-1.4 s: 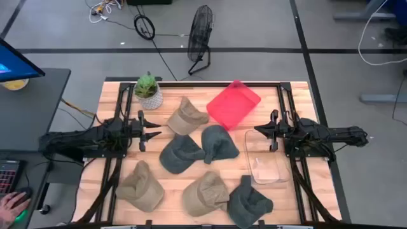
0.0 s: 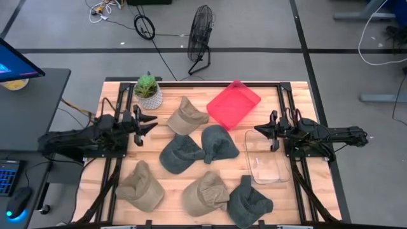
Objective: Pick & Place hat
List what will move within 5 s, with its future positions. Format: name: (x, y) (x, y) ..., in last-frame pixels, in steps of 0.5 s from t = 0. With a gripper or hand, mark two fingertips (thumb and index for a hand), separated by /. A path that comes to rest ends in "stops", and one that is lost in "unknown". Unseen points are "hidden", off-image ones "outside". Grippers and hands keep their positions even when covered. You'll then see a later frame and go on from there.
dark green cap: (219, 144) (219, 144) (219, 144) (219, 144) (219, 144) (217, 145) (228, 141) (245, 143) (262, 147) (270, 149) (265, 150)
robot's left gripper: (157, 118)/(158, 123) (157, 113)/(158, 119) (161, 112)/(162, 117) (162, 112)/(163, 117) (169, 118)/(170, 123) (173, 124)/(174, 129) stops
robot's right gripper: (254, 128)/(254, 127) (264, 115)/(264, 114) (240, 119)/(241, 111) (218, 141)/(218, 132) (215, 145)/(215, 137) (215, 141)/(215, 141) (225, 134)/(225, 134) (261, 141)/(261, 140) (265, 148)/(265, 148) (268, 142)/(268, 141) (255, 148)/(255, 147)

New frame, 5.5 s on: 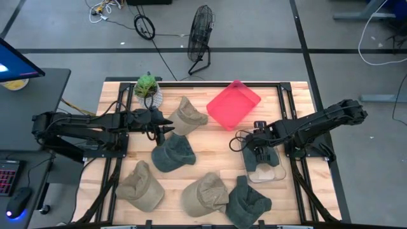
tan cap: (187, 117) (187, 117) (187, 117) (188, 116) (188, 115) (199, 112) (212, 107) (226, 103) stops
robot's left gripper: (173, 123)/(174, 128) (177, 121)/(179, 126) (187, 113)/(188, 118) (186, 116)/(187, 121) (187, 118)/(187, 118) (204, 99)/(204, 100) (219, 101)/(219, 101) (226, 105)/(226, 105) (227, 104)/(228, 110) (214, 98)/(215, 105) (188, 98)/(189, 104)
robot's right gripper: (254, 148)/(254, 140) (242, 139)/(242, 129) (238, 137)/(239, 127) (240, 137)/(241, 128) (242, 138)/(243, 129) (244, 138)/(246, 129) (244, 138)/(246, 129) (244, 138)/(246, 129) (244, 138)/(246, 129) (238, 130)/(241, 121) (227, 109)/(231, 101)

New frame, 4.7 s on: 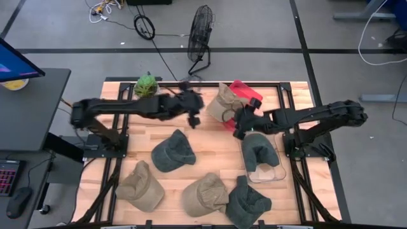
dark green cap: (174, 152) (174, 152) (174, 152) (174, 152) (174, 152) (174, 152) (174, 152) (174, 152) (174, 150) (175, 149) (182, 140)
robot's left gripper: (200, 94)/(202, 101) (185, 100)/(186, 106) (178, 105)/(178, 107) (169, 104)/(169, 104) (170, 104)/(170, 104) (169, 104)/(170, 104) (168, 106)/(169, 107) (167, 139)/(167, 139) (171, 149)/(171, 153) (172, 149)/(171, 156) (184, 144)/(184, 145)
robot's right gripper: (232, 118)/(237, 109) (226, 107)/(230, 100) (230, 105)/(230, 104) (240, 95)/(240, 95) (235, 102)/(235, 102) (236, 109)/(236, 107) (232, 114)/(234, 107) (230, 123)/(231, 116) (220, 128)/(221, 120) (217, 132)/(218, 123) (199, 140)/(200, 130)

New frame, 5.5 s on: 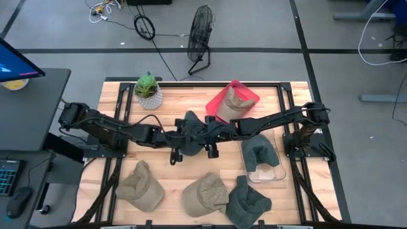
dark green cap: (259, 151) (259, 151) (259, 151) (260, 153) (260, 160) stops
dark green cap: (190, 134) (193, 132) (220, 122) (244, 120) (255, 147) (260, 150) (262, 156) stops
clear plastic container: (263, 155) (263, 155) (263, 155) (263, 156) (264, 164) (265, 166) (264, 166) (264, 165) stops
robot's left gripper: (193, 139)/(193, 140) (194, 135)/(194, 138) (189, 118)/(191, 124) (187, 116)/(189, 122) (184, 110)/(187, 115) (182, 104)/(185, 109) (180, 100)/(183, 105) stops
robot's right gripper: (198, 145)/(198, 134) (200, 141)/(200, 140) (218, 120)/(218, 120) (254, 124)/(254, 124) (255, 149)/(256, 148) (262, 149)/(262, 149) (267, 166)/(267, 166) (254, 159)/(256, 158) (252, 165)/(258, 160) (268, 161)/(272, 154) (268, 161)/(270, 156)

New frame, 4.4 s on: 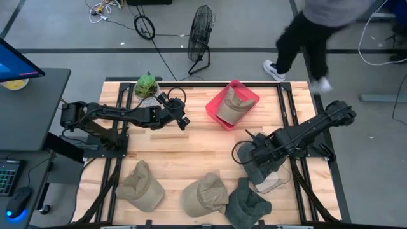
dark green cap: (261, 162) (261, 162) (261, 162) (262, 162) (264, 160) (262, 162) (266, 157) (270, 152) stops
dark green cap: (258, 155) (259, 156) (261, 158) (263, 157) (265, 156) (263, 157) (266, 154) (269, 151) stops
clear plastic container: (263, 163) (264, 163) (264, 162) (265, 162) (267, 160) (265, 163) (268, 157) (272, 151) stops
robot's left gripper: (180, 101)/(184, 106) (180, 102)/(184, 106) (180, 101)/(184, 106) (180, 102)/(184, 106) (180, 102)/(184, 106) (180, 102)/(184, 106) (180, 102)/(184, 106) (180, 102)/(184, 106) (180, 102)/(184, 106) (187, 111)/(189, 116) (193, 148)/(192, 154)
robot's right gripper: (267, 158)/(272, 151) (269, 161)/(272, 155) (261, 163)/(261, 162) (269, 158)/(271, 152) (272, 162)/(276, 154) (274, 159)/(275, 158) (264, 163)/(265, 163) (280, 156)/(281, 155) (277, 156)/(281, 150) (250, 162)/(254, 155) (234, 168)/(234, 160)

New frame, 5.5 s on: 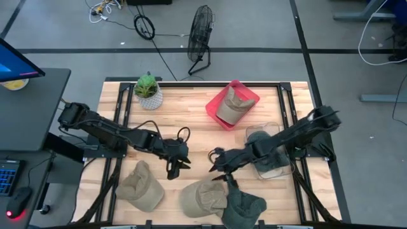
tan cap: (203, 197) (203, 197) (204, 195) (212, 148) (227, 105) (229, 104) (227, 106) stops
hand on the right: outside outside outside outside outside outside (264, 226)/(261, 218) (273, 227)/(272, 222) outside outside outside
robot's left gripper: (190, 163)/(190, 168) (191, 162)/(191, 167) (192, 159)/(191, 164) (192, 159)/(191, 164) (192, 157)/(192, 162) (192, 156)/(192, 161) (193, 154)/(193, 158) stops
robot's right gripper: (213, 181)/(210, 173) (210, 186)/(207, 179) (208, 178)/(208, 177) (219, 135)/(219, 134) (235, 94)/(235, 94) (236, 92)/(236, 92) (235, 95)/(235, 95) (239, 92)/(239, 87) (228, 102)/(231, 97) (224, 113)/(227, 108) (232, 108)/(232, 108)

